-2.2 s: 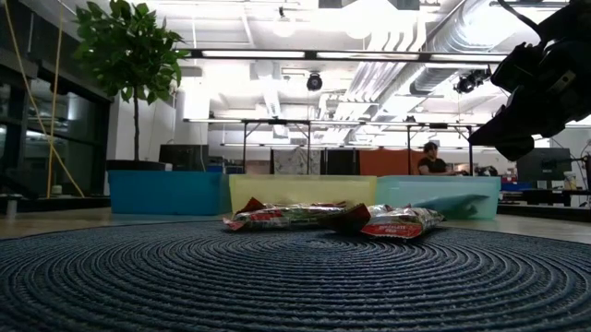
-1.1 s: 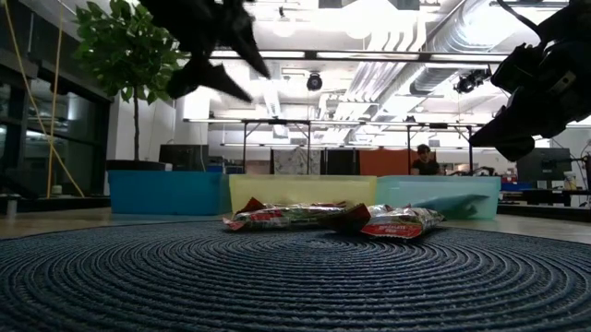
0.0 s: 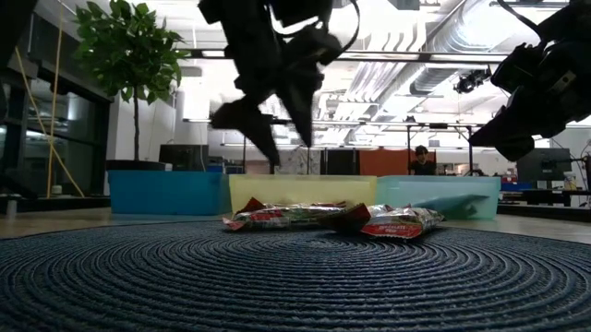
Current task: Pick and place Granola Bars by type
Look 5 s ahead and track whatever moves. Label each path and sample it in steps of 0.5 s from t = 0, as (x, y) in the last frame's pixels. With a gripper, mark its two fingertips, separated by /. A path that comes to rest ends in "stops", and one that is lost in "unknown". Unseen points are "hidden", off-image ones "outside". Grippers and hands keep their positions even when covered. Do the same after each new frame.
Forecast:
robot's left gripper: (277, 165)/(306, 148) (277, 176)/(298, 163) (278, 189)/(297, 179) (287, 201)/(308, 190) (280, 222)/(303, 213) (280, 222)/(303, 214) (284, 222)/(295, 218) (282, 215)/(293, 211) (358, 92)/(367, 84) outside outside

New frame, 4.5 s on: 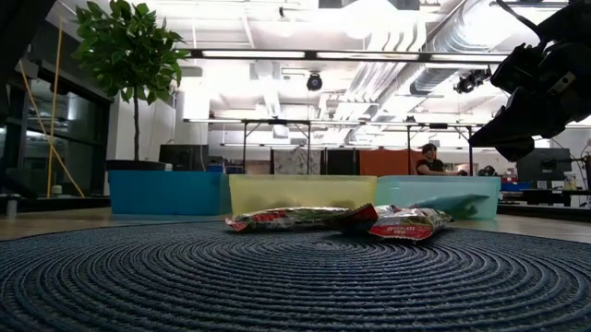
red and green granola bar: hidden hidden hidden hidden hidden hidden hidden (206, 5) (202, 72) (196, 146) (189, 169)
robot's left gripper: outside outside outside outside outside outside outside outside (200, 85)/(209, 86) (200, 150)/(210, 150) (194, 172)/(204, 171)

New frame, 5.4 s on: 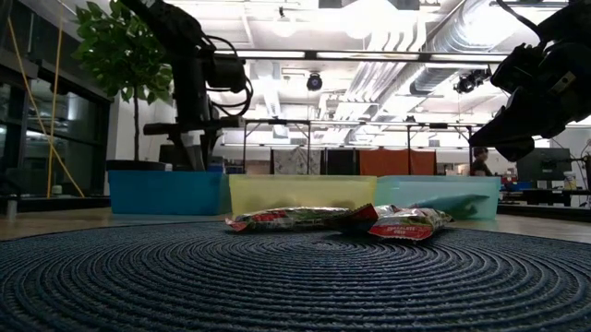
robot's left gripper: (197, 172)/(207, 171) (205, 171)/(215, 170) (221, 167)/(229, 164) (252, 120)/(256, 114) (260, 8)/outside outside (261, 39)/(273, 6) (263, 117)/(276, 96) (286, 145)/(300, 137) (291, 184)/(310, 182) (298, 185)/(320, 181)

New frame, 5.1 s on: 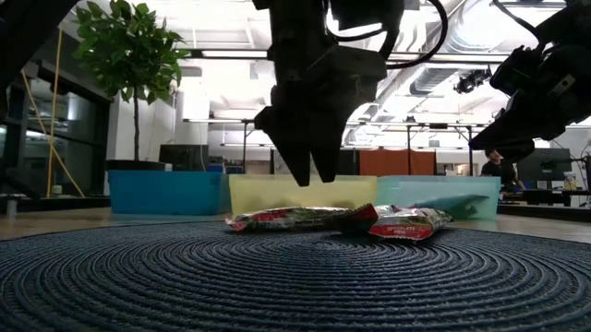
red and green granola bar: (291, 219) (291, 219) (292, 219) (292, 219) (295, 218) (318, 165) (346, 99) (331, 18) hidden hidden hidden
granola bar with dark red end: (362, 219) (362, 219) (363, 219) (363, 219) (370, 219) (374, 220) stops
chocolate chip granola bar: (410, 223) (411, 224) (412, 224) (412, 224) (422, 225) (426, 225) stops
robot's left gripper: (303, 185)/(325, 181) (299, 218)/(321, 219) (298, 234)/(319, 236) (297, 236)/(317, 239) (301, 238)/(312, 238) (328, 194)/(336, 194) (352, 105)/(359, 102) outside outside outside outside

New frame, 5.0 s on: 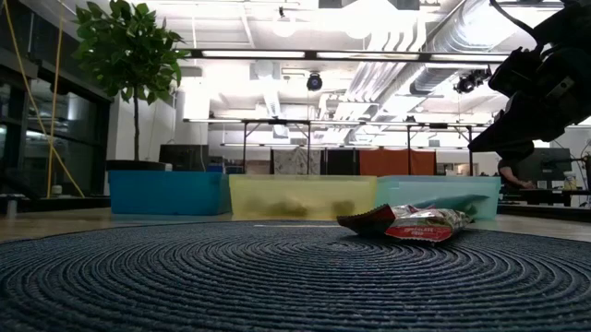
red and green granola bar: hidden (211, 1) (209, 53) (207, 104) (191, 157) (188, 169) hidden hidden hidden hidden hidden
robot's left gripper: outside outside (206, 37)/(213, 37) (207, 106)/(214, 105) (196, 160)/(203, 160) (187, 180)/(195, 180) (188, 183)/(197, 183) (215, 176)/(228, 172) (272, 118)/(281, 109) (291, 18)/(294, 3) outside

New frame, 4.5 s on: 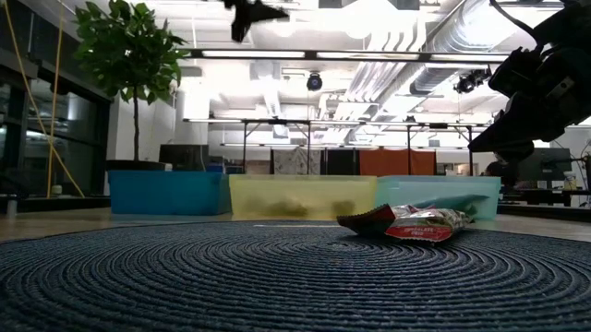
robot's left gripper: (291, 18)/(294, 3) outside outside outside outside outside outside (392, 39)/(413, 19) (394, 115)/(417, 101) (374, 160)/(414, 145) (367, 184)/(406, 174)

